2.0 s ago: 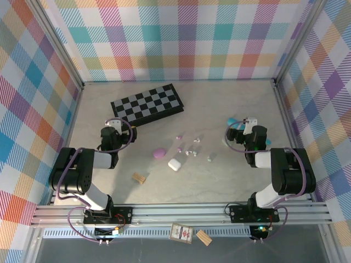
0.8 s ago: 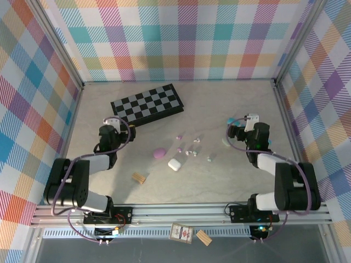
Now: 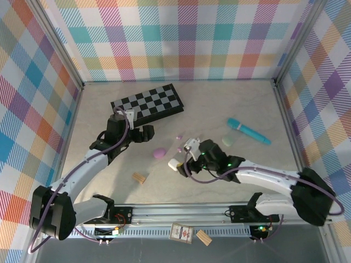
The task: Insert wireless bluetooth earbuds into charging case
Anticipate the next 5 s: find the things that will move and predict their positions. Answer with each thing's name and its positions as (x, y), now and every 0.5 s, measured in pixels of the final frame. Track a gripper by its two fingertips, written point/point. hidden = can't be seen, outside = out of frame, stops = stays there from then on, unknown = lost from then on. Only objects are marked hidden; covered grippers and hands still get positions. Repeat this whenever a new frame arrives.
white charging case: (174, 164) (174, 164) (174, 163) (173, 161) (178, 146) (179, 146) (178, 145) (180, 145) (182, 145) stops
robot's left gripper: (134, 127)/(152, 128) (133, 131)/(150, 132) (132, 132)/(150, 133) (140, 137)/(157, 138) (163, 147)/(171, 145) (176, 150)/(179, 149) (176, 147)/(178, 147) (180, 146)/(181, 149) (179, 151)/(179, 155) (180, 151)/(180, 155) (181, 145)/(182, 149)
robot's right gripper: (179, 161)/(193, 147) (175, 170)/(185, 158) (175, 164)/(180, 158) (176, 160)/(180, 154) (181, 148)/(184, 141) (180, 149)/(183, 142) (183, 150)/(189, 134) (185, 146)/(192, 132) (189, 139)/(196, 127) (190, 143)/(196, 129) (187, 147)/(189, 138)

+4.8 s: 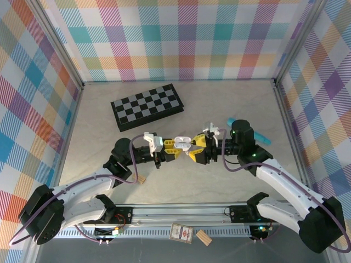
white charging case: (183, 144) (183, 143) (184, 142) (184, 142) (182, 142) (172, 141) (164, 140) stops
robot's left gripper: (181, 146)/(181, 149) (182, 145)/(183, 149) (182, 144)/(183, 149) (182, 145)/(183, 149) (180, 144)/(181, 147) (167, 142)/(168, 145) (162, 142)/(164, 146) stops
robot's right gripper: (189, 150)/(192, 139) (187, 145)/(188, 138) (188, 144)/(188, 140) (188, 144)/(188, 141) (188, 148)/(192, 133) (197, 135)/(208, 129) (188, 136)/(198, 134) (181, 149)/(190, 145) (182, 153)/(189, 150) stops

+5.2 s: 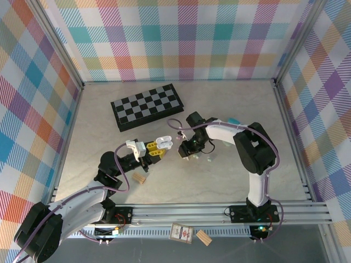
white earbud: (186, 158) (186, 158) (185, 159) (186, 158) (189, 153) (182, 143) (176, 139) (172, 143) stops
robot's right gripper: (182, 154)/(187, 152) (182, 155)/(187, 153) (184, 157)/(188, 155) (186, 156)/(188, 155) (191, 141)/(194, 139) (187, 131)/(190, 128) (177, 134)/(179, 130) (175, 136)/(176, 132) (175, 142)/(176, 136) (176, 141)/(180, 131) (200, 120)/(211, 116)

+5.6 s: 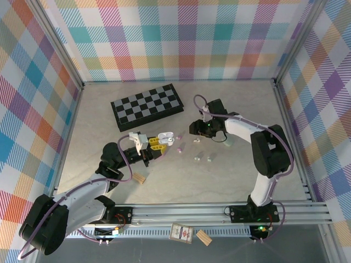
white earbud: (197, 140) (197, 140) hidden (197, 140) (196, 140) hidden hidden (203, 148) stops
robot's right gripper: (191, 130)/(199, 131) (190, 136)/(198, 137) (193, 143)/(201, 143) (195, 133)/(203, 135) (197, 135)/(201, 137) (198, 138)/(202, 138) (205, 145)/(211, 144) (202, 139)/(209, 139) (200, 143)/(205, 144) (199, 145)/(206, 145) (201, 147)/(209, 147)

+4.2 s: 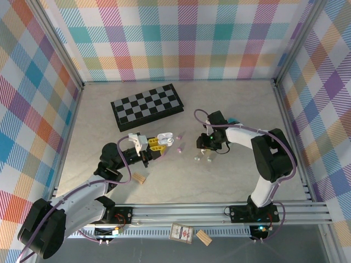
white earbud: (203, 151) (203, 151) (203, 151) (203, 152) (204, 152) (199, 149) (188, 143) (177, 137) (171, 136) (169, 139) (168, 139)
robot's left gripper: (164, 142)/(165, 145) (164, 142)/(165, 145) (164, 142)/(165, 145) (164, 142)/(166, 145) (164, 142)/(166, 145) (165, 141)/(167, 144) (169, 140)/(170, 143) stops
robot's right gripper: (200, 144)/(205, 145) (200, 147)/(206, 147) (201, 145)/(208, 145) (202, 147)/(208, 147) (204, 147)/(207, 147) (206, 138)/(209, 137) (197, 128)/(200, 126) (179, 125)/(181, 123) (173, 129)/(175, 126) (170, 130)/(172, 127) (167, 134)/(171, 129)

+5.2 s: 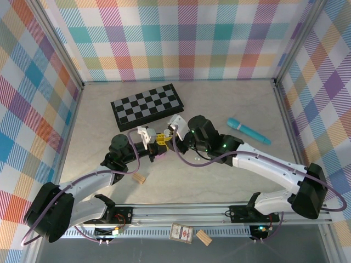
white charging case: (170, 136) (169, 137) (169, 138) (169, 139) (169, 138) (170, 139) (171, 141) (172, 143) (172, 144) (181, 130) (182, 119)
robot's left gripper: (170, 138)/(172, 141) (169, 139)/(170, 142) (168, 139)/(170, 143) (169, 141)/(170, 144) (168, 140)/(170, 143) (169, 141)/(170, 144) (169, 141)/(170, 144) (170, 142)/(171, 146) (170, 145)/(171, 148) (162, 128)/(172, 148) (153, 129)/(167, 145)
robot's right gripper: (167, 135)/(172, 128) (174, 118)/(187, 110) (170, 123)/(183, 116) (171, 129)/(183, 120) (176, 131)/(187, 121) (170, 126)/(182, 118) (178, 139)/(188, 126) (178, 152)/(179, 135) (177, 143)/(177, 139) (184, 131)/(185, 128) (186, 118)/(188, 117)

